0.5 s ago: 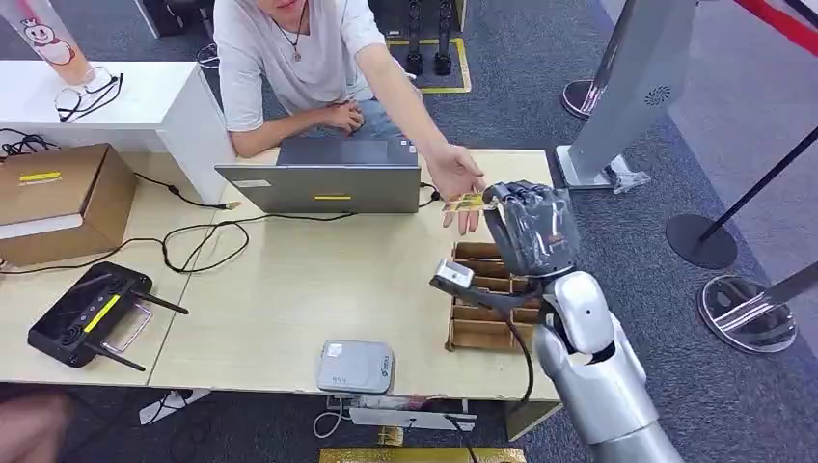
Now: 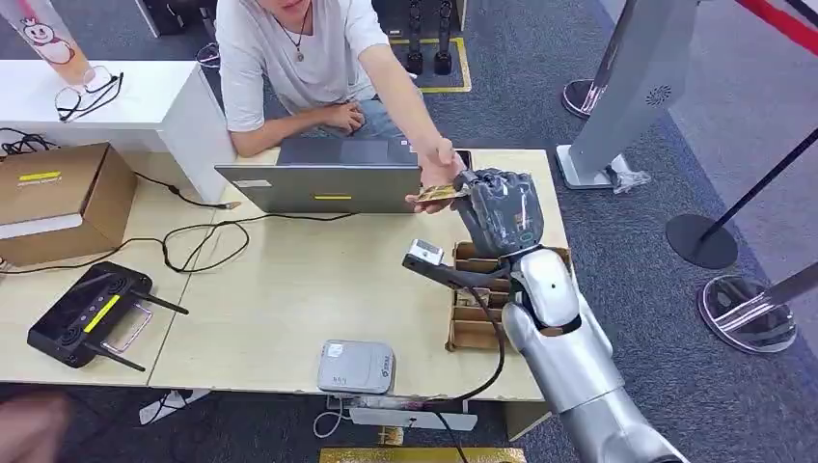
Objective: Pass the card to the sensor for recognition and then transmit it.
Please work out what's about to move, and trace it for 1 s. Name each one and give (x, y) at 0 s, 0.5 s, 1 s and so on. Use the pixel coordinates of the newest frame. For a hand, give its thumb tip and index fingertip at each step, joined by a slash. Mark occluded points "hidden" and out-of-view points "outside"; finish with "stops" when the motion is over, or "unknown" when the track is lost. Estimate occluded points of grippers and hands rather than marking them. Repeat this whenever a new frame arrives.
robot hand: (459, 202)/(460, 183) (447, 207)/(449, 187) (442, 228)/(436, 156)
human hand on the right: (447, 159)/(454, 202) (429, 196)/(445, 205) (426, 189)/(436, 198)

